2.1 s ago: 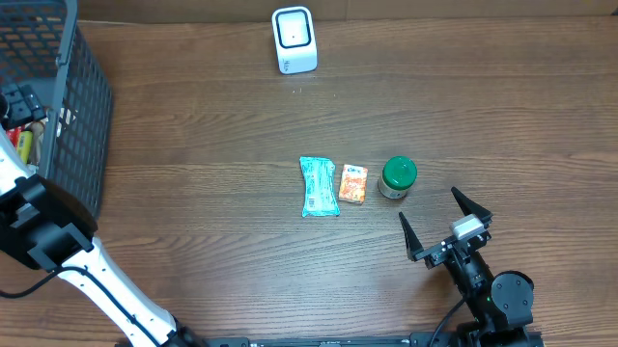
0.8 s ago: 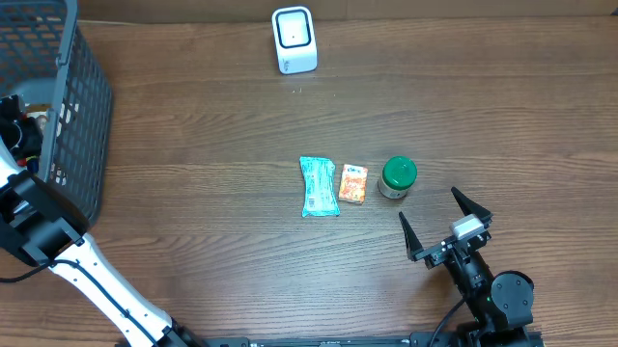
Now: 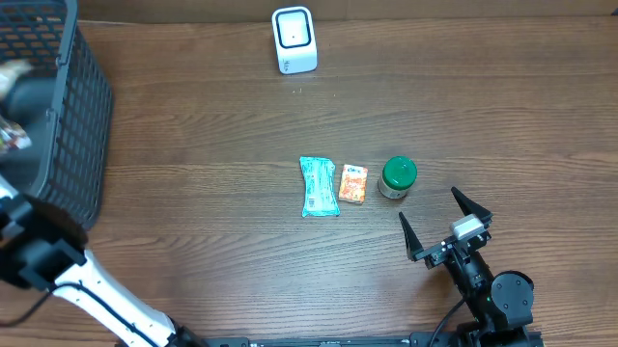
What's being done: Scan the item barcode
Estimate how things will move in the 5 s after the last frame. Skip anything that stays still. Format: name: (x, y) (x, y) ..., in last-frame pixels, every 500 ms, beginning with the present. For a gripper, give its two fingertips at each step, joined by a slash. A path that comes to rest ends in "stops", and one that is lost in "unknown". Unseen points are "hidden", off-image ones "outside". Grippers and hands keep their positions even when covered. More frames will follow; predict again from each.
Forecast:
beige pouch with red and yellow sticks: (2, 108) hidden (108, 79) (146, 111) (194, 150) (231, 183) stops
robot's left gripper: outside outside (81, 79)/(81, 79) (169, 107)/(169, 107) (224, 171)/(224, 171) (219, 192)/(238, 189) (211, 176)/(239, 172) (162, 132)/(206, 129) (113, 141)/(162, 130) stops

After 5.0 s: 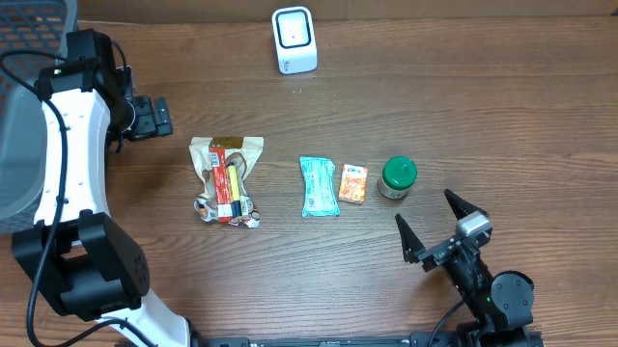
jar with green lid: (397, 177) hidden hidden hidden (401, 177) (405, 177) (407, 177) (410, 177) stops
robot's right gripper: (399, 218)/(444, 193) (431, 211)/(484, 195) (395, 156)/(433, 149) (352, 186)/(373, 187) (350, 190)/(371, 190) (360, 182)/(383, 182) (354, 185)/(375, 185) (366, 184)/(386, 184) (362, 168)/(380, 169) (366, 181)/(380, 183) (363, 182)/(377, 183)

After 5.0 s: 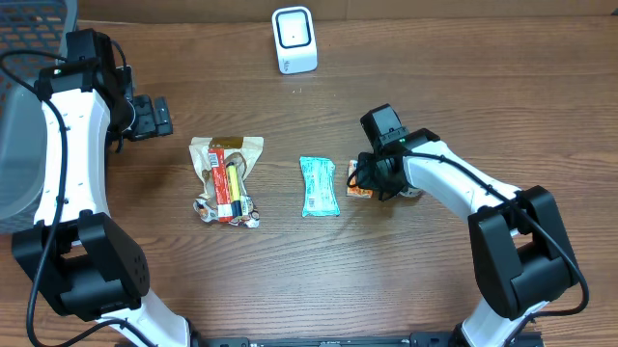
robot's right gripper: (363, 182)/(377, 183) (369, 183)/(369, 183) (370, 174)/(371, 174) (360, 176)/(360, 176) (368, 177)/(368, 177) (366, 179)/(366, 179) (362, 183)/(365, 181) (358, 179)/(362, 177) (352, 176)/(359, 174) (375, 175)/(389, 174) (373, 185)/(386, 185)

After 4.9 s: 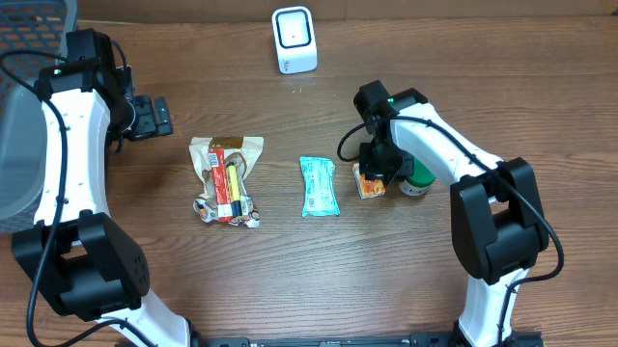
small orange packet: (369, 180) (362, 175) (351, 166) (353, 164) (361, 168) (362, 171) (362, 175) (365, 175) (374, 173) stops
robot's right gripper: (374, 181)/(387, 181) (376, 185)/(377, 185) (357, 169)/(357, 169) (366, 172)/(366, 172) (366, 175)/(366, 175) (366, 178)/(366, 178) (363, 184)/(366, 182) (364, 186)/(367, 183) (357, 184)/(361, 181) (375, 179)/(376, 179) (386, 172)/(390, 172)

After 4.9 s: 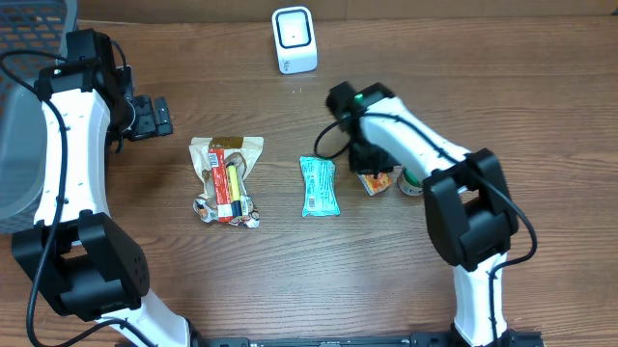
robot's right gripper: (382, 173)/(387, 172) (382, 175)/(389, 175) (370, 175)/(376, 176) (370, 177)/(377, 177) (370, 168)/(380, 169) (373, 176)/(382, 176) (374, 176)/(381, 176) (377, 156)/(377, 156) (358, 157)/(358, 157) (372, 176)/(372, 176) (373, 179)/(373, 179)

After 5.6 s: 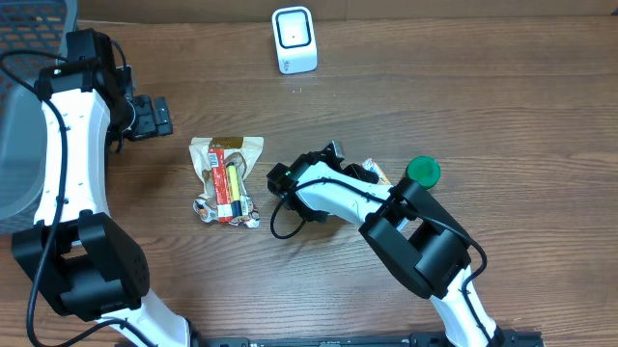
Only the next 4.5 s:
small orange packet: (377, 176) (378, 178) (382, 179) (382, 180) (376, 179) (369, 179) (363, 179) stops
robot's right gripper: (372, 186)/(379, 181) (362, 175)/(386, 164) (369, 181)/(397, 174) (367, 185)/(390, 179) (373, 185)/(383, 182) (356, 186)/(369, 184) (349, 183)/(369, 181) (353, 183)/(368, 182) (345, 170)/(369, 168) (396, 123)/(443, 140)

